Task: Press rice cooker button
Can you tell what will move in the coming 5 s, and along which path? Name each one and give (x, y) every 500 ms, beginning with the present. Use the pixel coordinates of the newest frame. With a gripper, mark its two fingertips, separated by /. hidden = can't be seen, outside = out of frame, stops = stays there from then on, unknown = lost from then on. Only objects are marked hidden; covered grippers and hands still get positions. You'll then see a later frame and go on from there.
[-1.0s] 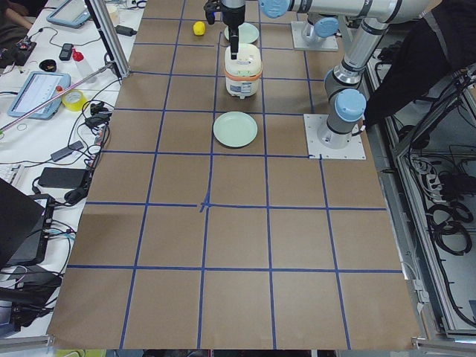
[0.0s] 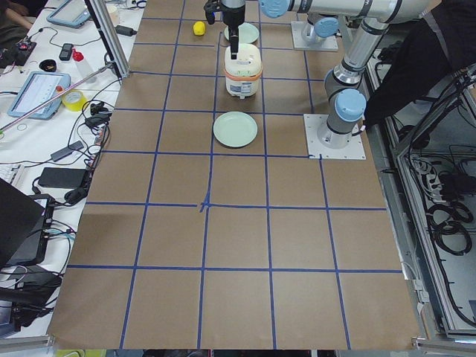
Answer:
right gripper: outside outside outside outside (242, 42)/(242, 40) (242, 46)/(242, 44) (242, 47)/(242, 45) (242, 47)/(242, 45) (242, 48)/(242, 46) (240, 37)/(240, 36) (239, 30)/(239, 28)

